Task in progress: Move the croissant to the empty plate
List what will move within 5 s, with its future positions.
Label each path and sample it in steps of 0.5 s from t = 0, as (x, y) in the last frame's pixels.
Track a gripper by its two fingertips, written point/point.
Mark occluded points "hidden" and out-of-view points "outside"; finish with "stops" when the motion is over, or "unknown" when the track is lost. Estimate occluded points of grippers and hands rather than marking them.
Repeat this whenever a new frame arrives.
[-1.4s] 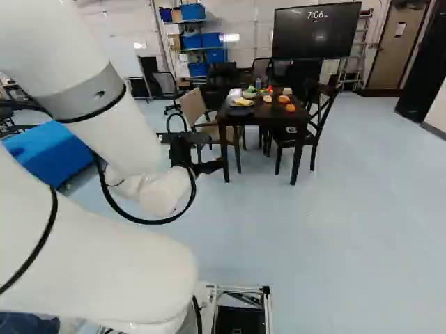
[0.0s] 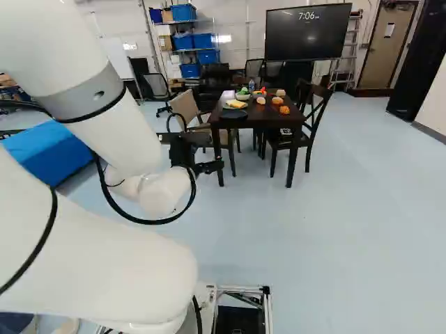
golden brown croissant: (284, 110) (277, 115) (270, 119) (264, 123) (262, 129) (259, 135) (255, 142) (253, 149) (253, 152) stops
black gripper with orange fingertips: (185, 166)/(220, 161) (185, 166)/(220, 161) (185, 166)/(220, 161) (185, 166)/(220, 161) (185, 166)/(220, 161) (185, 166)/(220, 161) (185, 166)/(220, 161) (185, 166)/(220, 161) (185, 166)/(220, 161) (185, 166)/(220, 160) (191, 156)/(226, 150)

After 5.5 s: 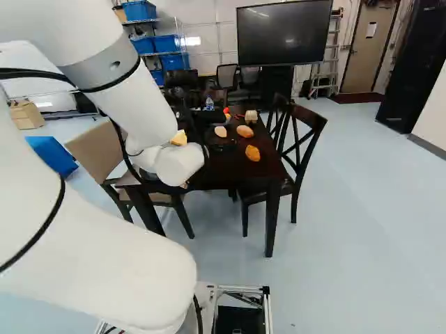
black gripper with orange fingertips: (201, 148)/(235, 143) (210, 141)/(245, 136) (216, 139)/(250, 135) (222, 137)/(255, 134) (228, 136)/(259, 134) (233, 137)/(264, 138) (236, 140)/(268, 139) (239, 142)/(270, 137) (240, 143)/(272, 138) (242, 145)/(272, 142) (242, 149)/(271, 146)

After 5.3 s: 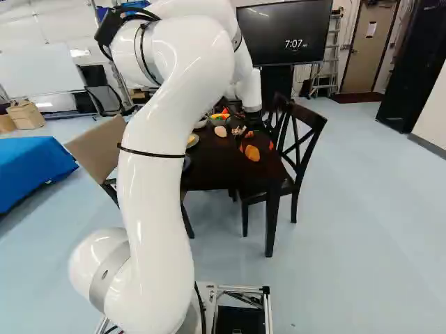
golden brown croissant: (253, 153) (253, 153) (254, 153) (255, 153) (255, 153) (251, 150) (241, 147) (228, 142) (217, 141) (204, 141) (191, 142)
black gripper with orange fingertips: (242, 151)/(270, 149) (240, 152)/(269, 149) (244, 152)/(266, 150) (247, 153)/(263, 151) (247, 153)/(263, 151) (243, 150)/(260, 148) (232, 146)/(249, 144) (219, 140)/(237, 138) (208, 140)/(225, 137) (195, 140)/(212, 138) (182, 142)/(200, 139)

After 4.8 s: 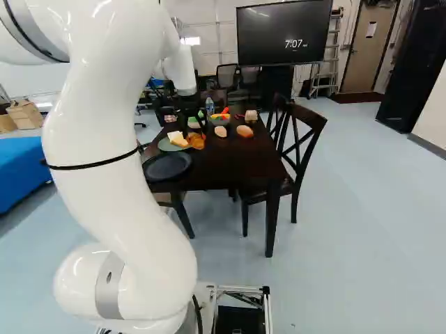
golden brown croissant: (197, 141) (184, 143) (174, 149) (169, 156) (167, 160) stops
black gripper with orange fingertips: (187, 141)/(205, 138) (174, 144)/(192, 141) (165, 150)/(182, 146) (159, 157)/(177, 153) (156, 161)/(176, 156) (151, 161)/(180, 154) (150, 159)/(182, 151) (152, 154)/(185, 147) (157, 150)/(191, 142) (164, 147)/(199, 139) (169, 145)/(204, 137)

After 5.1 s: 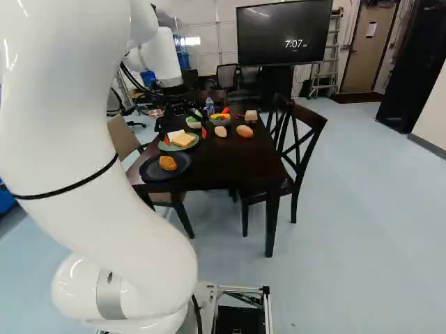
golden brown croissant: (168, 163) (169, 162) (172, 157) (177, 151) (181, 147) stops
black gripper with orange fingertips: (169, 145)/(204, 137) (169, 145)/(204, 137) (169, 145)/(204, 137) (169, 145)/(204, 137) (169, 145)/(204, 137) (169, 145)/(204, 137) (169, 146)/(204, 138) (171, 148)/(205, 140) (174, 151)/(207, 143) (177, 154)/(210, 146) (181, 157)/(213, 150)

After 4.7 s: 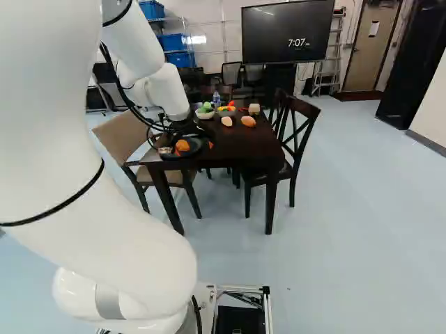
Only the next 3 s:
black gripper with orange fingertips: (178, 155)/(211, 148) (183, 158)/(214, 152) (184, 159)/(215, 153) (185, 161)/(217, 155) (185, 163)/(218, 157) (185, 165)/(220, 159) (185, 166)/(220, 161)

